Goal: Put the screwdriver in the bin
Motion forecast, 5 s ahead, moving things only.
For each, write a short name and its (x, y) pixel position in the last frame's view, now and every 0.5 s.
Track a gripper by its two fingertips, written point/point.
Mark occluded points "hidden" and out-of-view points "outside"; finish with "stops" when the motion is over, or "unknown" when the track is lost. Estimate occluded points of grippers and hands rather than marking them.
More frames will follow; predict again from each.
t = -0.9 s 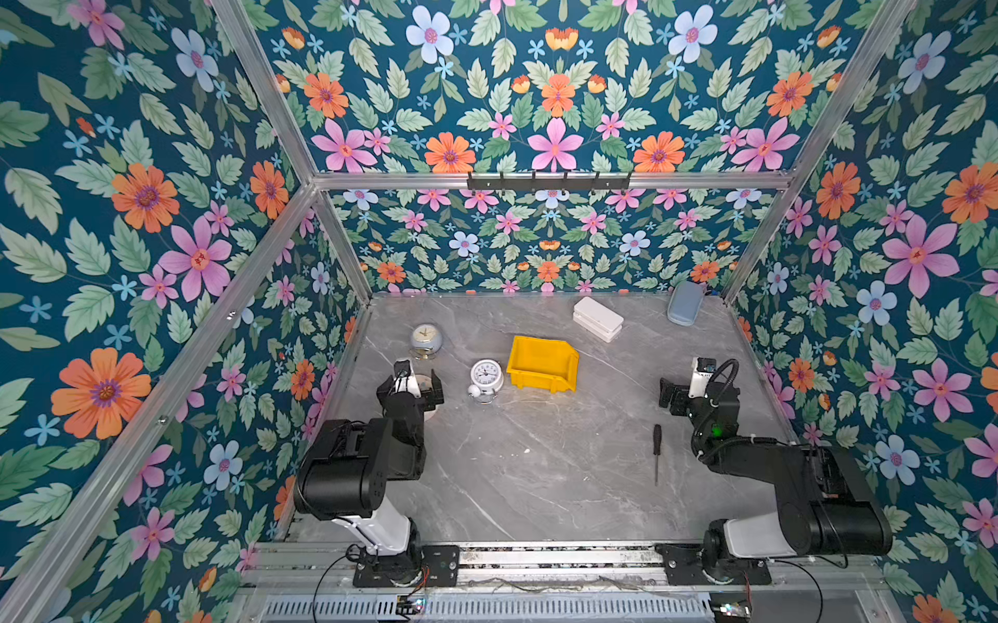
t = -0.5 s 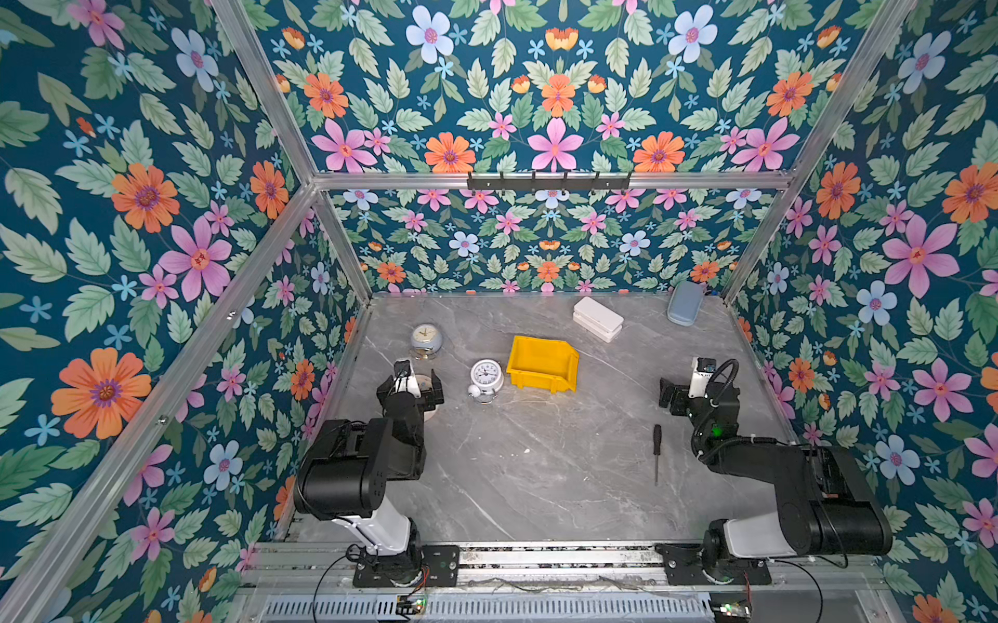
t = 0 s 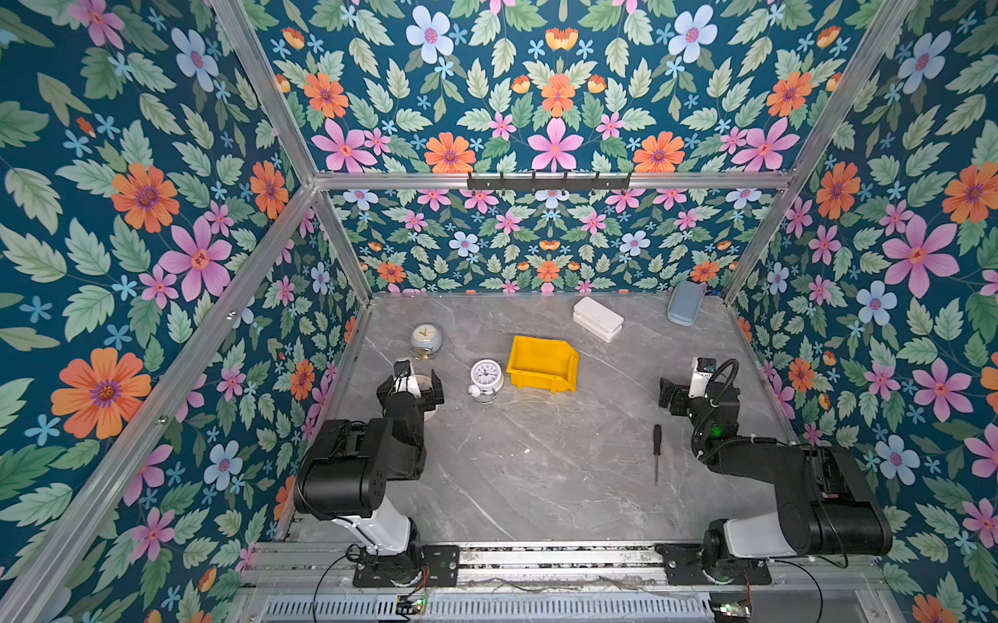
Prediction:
black-handled screwdriver: (656, 450) (656, 450) (656, 450) (656, 450) (656, 450) (656, 450) (656, 450) (656, 450) (658, 447) (639, 417) (615, 385)
left gripper: (388, 375)/(435, 371) (388, 374)/(435, 369) (428, 376)/(469, 384) (499, 394)/(523, 423) (552, 412)/(567, 455) (562, 420)/(578, 464) (568, 422)/(583, 466) (568, 422)/(583, 466) (561, 424)/(580, 467) (540, 422)/(566, 460) (515, 419)/(549, 450)
right gripper: (660, 405)/(661, 380) (667, 396)/(669, 369) (668, 404)/(671, 378) (660, 428)/(665, 402) (654, 446)/(657, 420) (646, 442)/(663, 436) (644, 441)/(666, 445) (650, 444)/(663, 445) (652, 441)/(664, 442) (633, 416)/(644, 416) (609, 389)/(619, 388)

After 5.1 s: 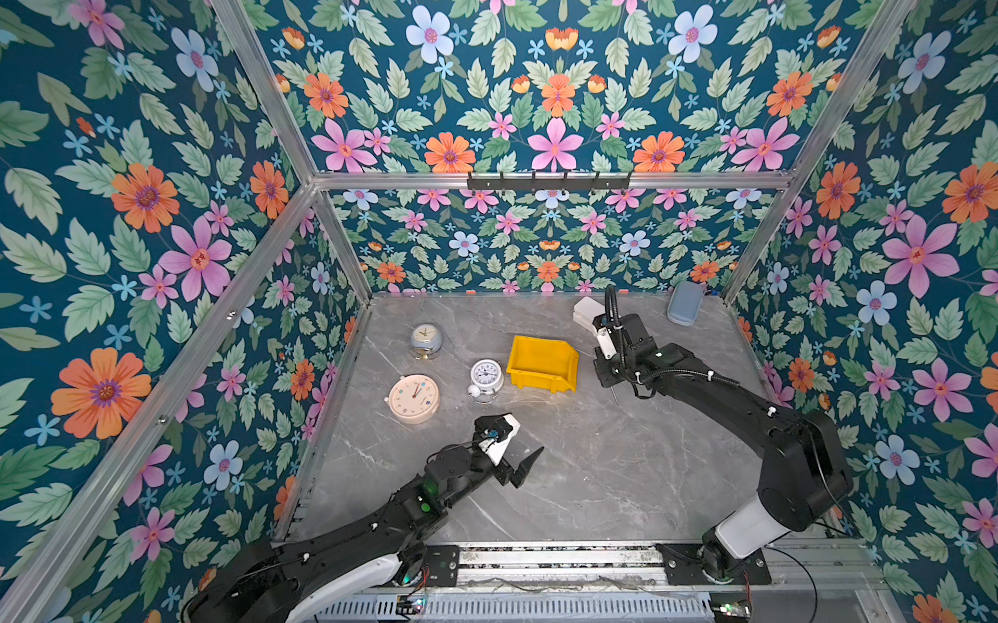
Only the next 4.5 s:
black-handled screwdriver: (608, 377) hidden hidden (544, 359) stops
left gripper: (508, 417)/(544, 447) (495, 416)/(534, 441) (487, 414)/(527, 437) (484, 413)/(524, 435) (484, 411)/(523, 433) (477, 402)/(518, 420) (436, 376)/(481, 384) (407, 382)/(453, 381) (392, 382)/(438, 377) (388, 375)/(435, 371)
right gripper: (602, 383)/(611, 382) (567, 364)/(577, 364) (549, 360)/(558, 360) (541, 362)/(554, 366) (538, 356)/(556, 368) (548, 357)/(563, 370) (632, 387)/(635, 367) (660, 402)/(662, 378) stops

